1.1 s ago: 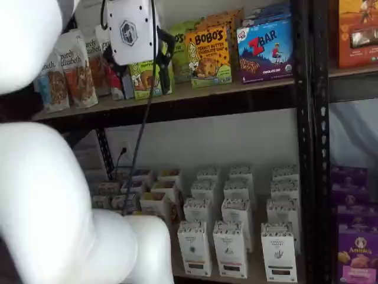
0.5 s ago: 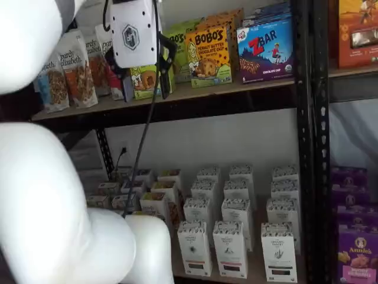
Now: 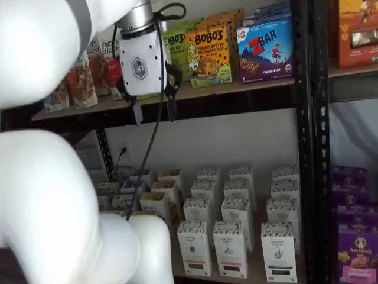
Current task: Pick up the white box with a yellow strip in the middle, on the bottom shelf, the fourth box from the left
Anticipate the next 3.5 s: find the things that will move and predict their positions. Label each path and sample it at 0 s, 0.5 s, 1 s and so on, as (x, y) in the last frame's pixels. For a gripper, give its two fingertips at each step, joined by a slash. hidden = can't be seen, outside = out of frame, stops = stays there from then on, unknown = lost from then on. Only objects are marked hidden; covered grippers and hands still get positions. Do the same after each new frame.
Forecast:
gripper: (140, 118)/(172, 115) (151, 151)/(180, 146) (154, 170)/(180, 167) (162, 179)/(186, 177) (165, 184)/(189, 182) (165, 196)/(187, 195) (164, 207)/(185, 207) (166, 214)/(187, 216)

